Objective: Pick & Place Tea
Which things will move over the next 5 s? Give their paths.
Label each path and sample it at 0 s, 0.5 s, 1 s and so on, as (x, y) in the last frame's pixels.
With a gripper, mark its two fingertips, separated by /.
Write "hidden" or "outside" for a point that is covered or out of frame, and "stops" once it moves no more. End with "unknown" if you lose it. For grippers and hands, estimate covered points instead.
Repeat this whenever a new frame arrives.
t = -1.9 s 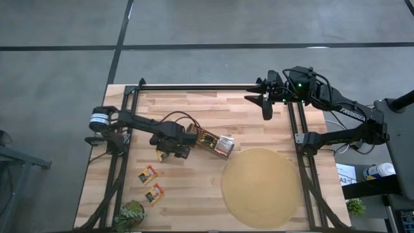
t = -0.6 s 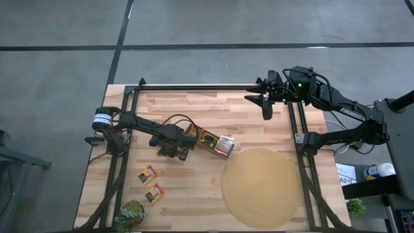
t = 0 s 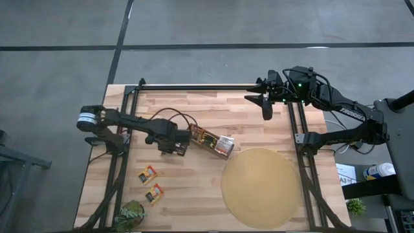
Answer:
robot's left gripper: (169, 151)/(169, 151) (169, 142)/(169, 142) (179, 136)/(179, 136) (184, 133)/(184, 133) (183, 135)/(188, 137) (184, 143)/(189, 145) (188, 147)/(192, 151) (191, 150)/(194, 154) (194, 150)/(197, 154) (192, 151)/(198, 156) (189, 144)/(196, 150)
robot's right gripper: (244, 97)/(246, 90) (244, 97)/(246, 90) (244, 97)/(246, 90) (244, 97)/(246, 90) (244, 97)/(246, 91) (248, 104)/(249, 97) (248, 104)/(249, 97) (253, 103)/(255, 97) stops

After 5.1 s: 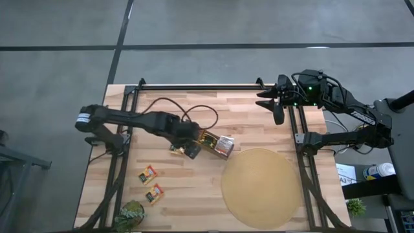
robot's left gripper: (186, 144)/(194, 150) (187, 148)/(195, 155) (182, 145)/(189, 153) (183, 145)/(189, 153) (183, 145)/(189, 153) (183, 147)/(186, 151) (187, 148)/(187, 149) (185, 143)/(185, 143) (191, 127)/(191, 127) (188, 116)/(188, 116) (178, 137)/(178, 137)

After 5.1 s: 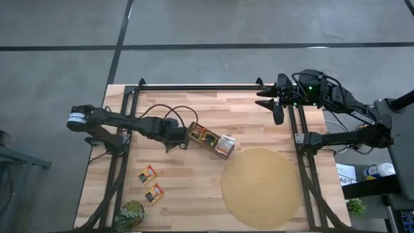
yellow and red tea packet: hidden (163, 153) (165, 153) (166, 153) hidden hidden hidden hidden hidden (194, 133) (196, 133)
robot's left gripper: (176, 140)/(176, 140) (169, 149)/(169, 149) (173, 150)/(175, 151) (173, 151)/(175, 152) (175, 148)/(175, 148) (191, 135)/(191, 135) (203, 122)/(203, 122) (203, 125)/(203, 125) (195, 125)/(195, 125) (197, 128)/(197, 128) (199, 129)/(200, 128)

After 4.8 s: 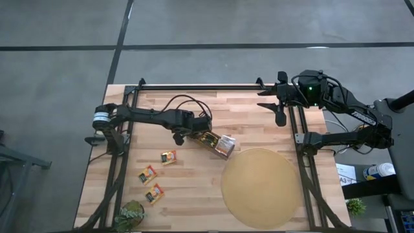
robot's left gripper: (198, 129)/(198, 129) (197, 130)/(200, 128) (198, 126)/(202, 125) (193, 140)/(197, 142) (171, 152)/(177, 156) (163, 157)/(170, 158) (159, 162)/(167, 162) (160, 156)/(167, 158) (160, 152)/(167, 155) (161, 155)/(168, 157) (164, 166)/(172, 164)
robot's right gripper: (257, 104)/(257, 95) (258, 103)/(259, 95) (259, 104)/(260, 96) (259, 103)/(260, 96) (259, 101)/(261, 94) (259, 99)/(261, 93) (260, 96)/(262, 90) (255, 98)/(258, 91) stops

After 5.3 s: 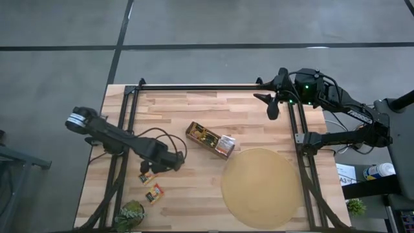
robot's left gripper: (166, 170)/(173, 168) (179, 166)/(186, 163) (180, 161)/(187, 158) (162, 151)/(170, 149) (164, 166)/(172, 163) (163, 166)/(170, 163) (162, 167)/(169, 164) (162, 168)/(169, 165) (163, 167)/(166, 166) (165, 167)/(165, 167) (167, 162)/(167, 162)
robot's right gripper: (253, 94)/(256, 87) (253, 95)/(255, 87) (252, 100)/(253, 92) (251, 97)/(253, 91) (255, 89)/(257, 83) (257, 85)/(259, 79) (251, 86)/(252, 80) (248, 87)/(250, 81) stops

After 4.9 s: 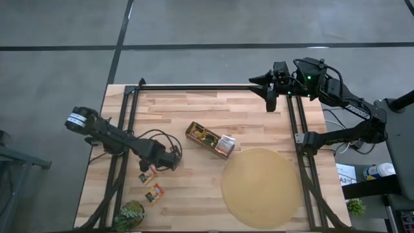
yellow and red tea packet: hidden (178, 159) (183, 156) (183, 156) (183, 156) (183, 156) (183, 155) (182, 153) (181, 148) (180, 144) hidden
robot's left gripper: (167, 162)/(167, 162) (170, 159)/(170, 159) (175, 148)/(175, 148) (172, 151)/(177, 149) (172, 150)/(181, 148) (175, 154)/(184, 153) (172, 152)/(181, 152) (173, 152)/(181, 152) (176, 153)/(176, 153) (173, 143)/(173, 143) (180, 124)/(180, 124)

